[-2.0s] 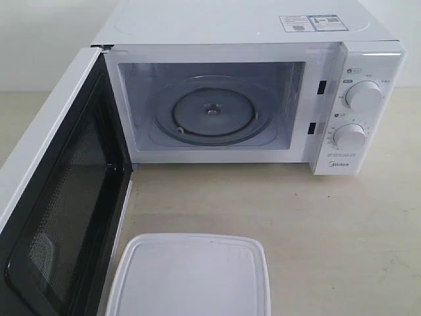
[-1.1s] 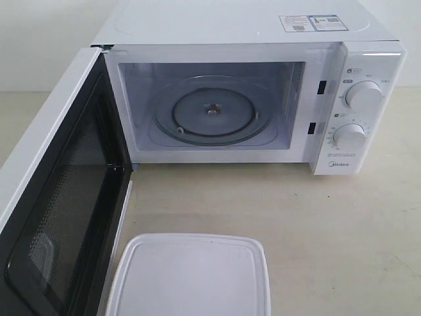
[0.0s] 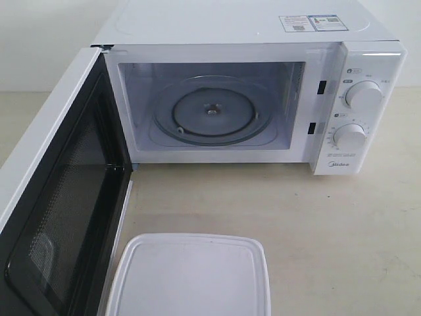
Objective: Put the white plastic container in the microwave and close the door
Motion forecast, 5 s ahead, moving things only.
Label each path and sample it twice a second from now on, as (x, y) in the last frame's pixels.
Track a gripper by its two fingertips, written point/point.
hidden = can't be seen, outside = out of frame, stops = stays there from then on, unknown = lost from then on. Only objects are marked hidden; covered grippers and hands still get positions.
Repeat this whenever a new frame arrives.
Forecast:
robot's right gripper: outside outside outside outside outside outside (316, 188)/(316, 188) (273, 239)/(273, 239) (235, 235)/(258, 225) (213, 207)/(227, 192) (195, 241)/(203, 222)

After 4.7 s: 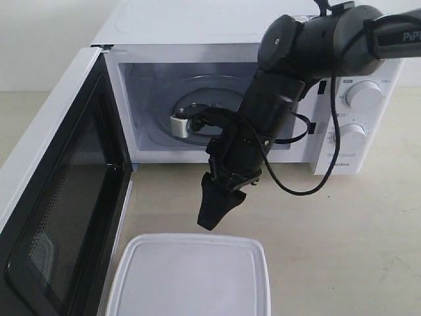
white plastic container: (189, 284) (189, 284) (189, 284) (188, 286) (179, 275) (184, 262) (213, 262) (246, 265) (241, 266) (226, 259) (210, 229)
microwave door: (63, 205) (63, 205) (63, 205) (63, 205) (62, 205) (54, 202) stops
robot's right gripper: (204, 227)/(214, 209) (195, 243)/(203, 224) (198, 250)/(204, 232) (203, 252)/(205, 243) (201, 236)/(204, 233) (208, 216)/(211, 214) (261, 242)/(264, 242) (272, 257)/(306, 262) (262, 255)/(286, 261) (266, 235)/(270, 236) (260, 211)/(261, 212)

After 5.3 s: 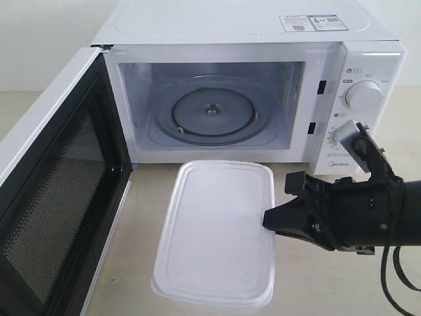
white plastic container: (216, 235) (218, 155) (235, 183) (227, 183) (221, 166) (211, 137) (216, 109) (215, 102) (215, 102) (218, 108) (218, 108)
robot's right gripper: (269, 221)/(271, 222) (279, 149)/(280, 150) (289, 177)/(291, 179) (287, 186)/(289, 188) (266, 187)/(267, 190) (240, 159)/(241, 161) (237, 121)/(237, 123) (228, 116)/(229, 118) (232, 110)/(232, 112) (216, 100)/(226, 121) (189, 151)/(190, 151)

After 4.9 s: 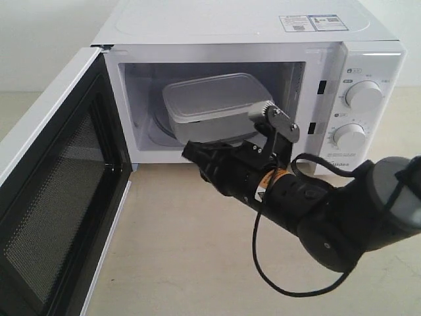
white plastic container: (218, 108) (218, 108) (217, 107) (216, 100) stops
microwave door: (53, 201) (53, 201) (53, 201) (53, 201) (53, 201) (53, 201) (53, 201) (52, 201) (55, 202) (71, 207) (72, 207)
robot's right gripper: (192, 150)/(195, 152) (204, 129)/(204, 129) (198, 129)/(198, 129) (196, 111)/(196, 111) (197, 125)/(197, 125) (243, 210)/(243, 210) (328, 304)/(328, 304) outside outside (328, 315)/(328, 315) (364, 254)/(364, 254)

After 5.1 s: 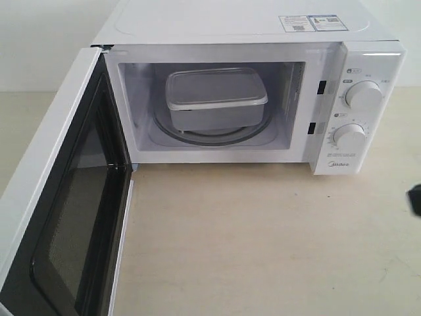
robot's left gripper: outside outside outside outside outside outside outside outside outside outside (37, 185)/(39, 185)
robot's right gripper: (408, 203)/(408, 203) outside outside outside outside stops

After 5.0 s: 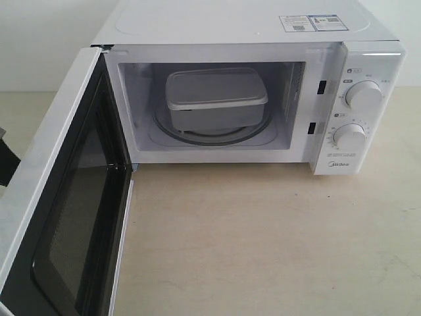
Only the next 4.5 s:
microwave door: (72, 207) (132, 184) (192, 161) (219, 139) (220, 127) (220, 124) stops
robot's left gripper: (37, 185)/(39, 185) (107, 168)/(109, 169) (123, 160)/(125, 161) (124, 163)/(126, 163) (126, 165)/(128, 165) (126, 165)/(128, 166) (126, 166)/(128, 167) (132, 161)/(133, 162) stops
robot's right gripper: outside outside outside outside outside outside outside outside (377, 86)/(377, 86) (322, 83)/(322, 83)

